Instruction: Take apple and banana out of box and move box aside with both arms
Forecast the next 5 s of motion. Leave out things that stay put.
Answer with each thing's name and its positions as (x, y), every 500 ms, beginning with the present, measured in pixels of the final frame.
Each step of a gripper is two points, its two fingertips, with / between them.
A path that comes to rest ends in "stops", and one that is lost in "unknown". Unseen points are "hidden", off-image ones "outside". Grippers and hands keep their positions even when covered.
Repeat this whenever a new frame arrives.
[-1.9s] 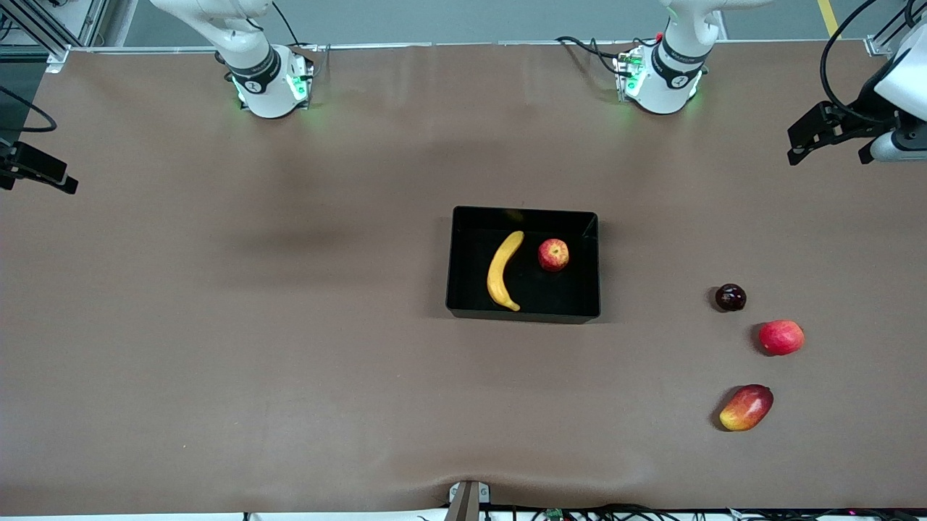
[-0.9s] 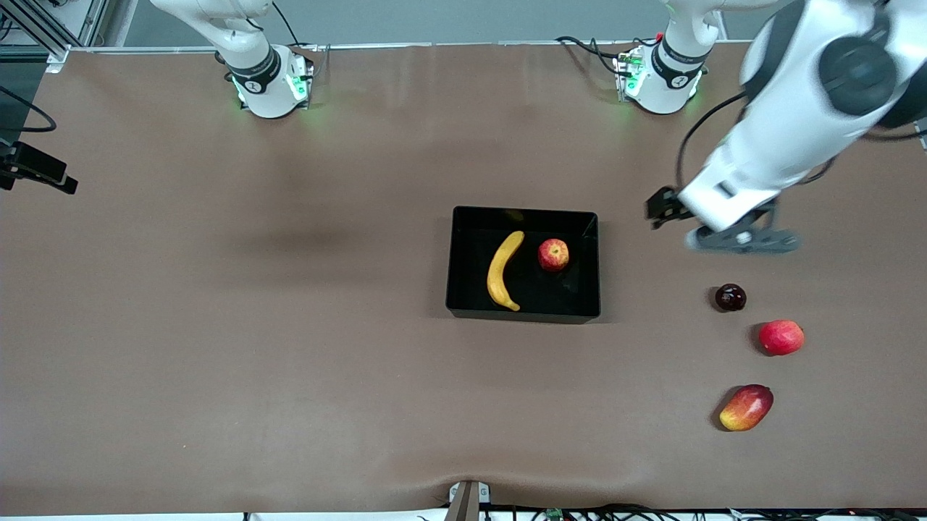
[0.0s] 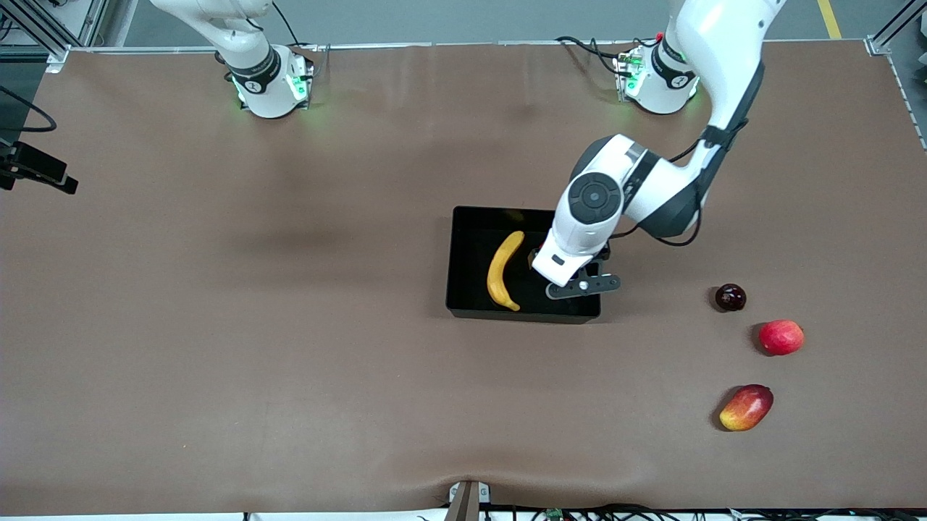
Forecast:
red-yellow apple: hidden hidden hidden hidden (591, 268) (649, 295) (712, 333) (731, 350) stops
robot's left gripper: (544, 268)/(585, 262) (531, 266)/(568, 258) (529, 258)/(565, 250) (531, 254)/(557, 249) (546, 255)/(576, 247) (650, 291)/(683, 281) (705, 340)/(735, 332) (722, 352)/(750, 345) (710, 354)/(752, 347) (583, 307)/(627, 305) (486, 267)/(526, 270)
robot's right gripper: (16, 185)/(74, 188) (17, 185)/(75, 188) (18, 185)/(76, 189) (18, 185)/(76, 189) (18, 185)/(76, 189) (26, 188)/(83, 190) (59, 198)/(115, 196) (84, 212)/(137, 210) (83, 213)/(137, 210) (100, 226)/(149, 223) (144, 243)/(191, 237)

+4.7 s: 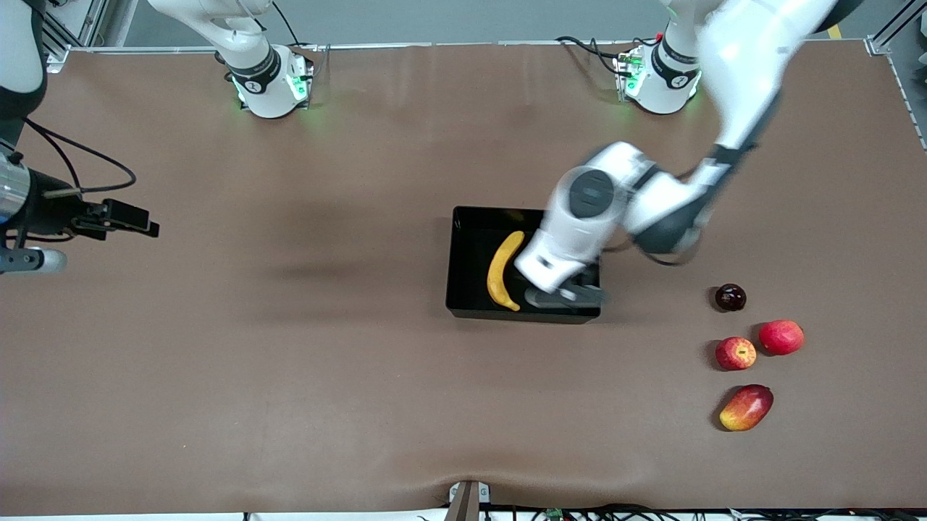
yellow banana: (503, 271) (503, 271) (503, 271) (508, 269) (539, 275) (630, 309) (672, 324) (680, 340) (685, 349) stops
black box: (523, 263) (523, 263) (523, 263) (523, 263) (523, 263) (523, 263) (523, 263) (523, 263) (525, 265) (511, 273) (442, 276)
robot's left gripper: (529, 281)/(573, 280) (486, 270)/(524, 273) (480, 275)/(509, 277) (491, 277)/(506, 278) (512, 281)/(529, 279) (618, 313)/(637, 314) (651, 338)/(667, 339) (666, 353)/(682, 354) (667, 359)/(689, 360) (704, 346)/(755, 346) (755, 277)/(815, 269)
robot's right gripper: (108, 235)/(156, 232) (159, 241)/(207, 236) (170, 241)/(218, 237) (183, 249)/(230, 248) (244, 244)/(292, 244) (367, 252)/(411, 254) (414, 256)/(455, 257) (430, 257)/(469, 259) (450, 258)/(464, 259) (449, 264)/(451, 264) (369, 268)/(372, 268)

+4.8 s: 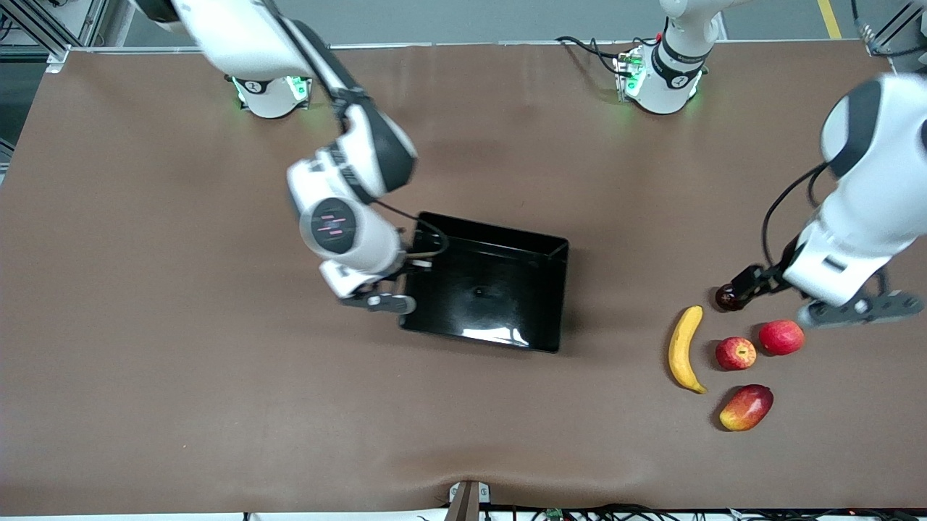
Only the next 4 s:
black box: (485, 282) (371, 267) (257, 251) (205, 251) (200, 263) stops
robot's left gripper: (740, 303)/(797, 297) (759, 233)/(823, 223) (775, 190)/(839, 181) (785, 180)/(850, 172) (789, 171)/(854, 162) (787, 172)/(851, 163) (782, 172)/(846, 164) stops
robot's right gripper: (410, 268)/(412, 269) (279, 254)/(282, 254) (153, 246)/(155, 246) (103, 250)/(105, 250) (122, 263)/(124, 263) (128, 262)/(130, 262) (91, 271)/(114, 269) (58, 301)/(105, 288) (57, 242)/(110, 233)

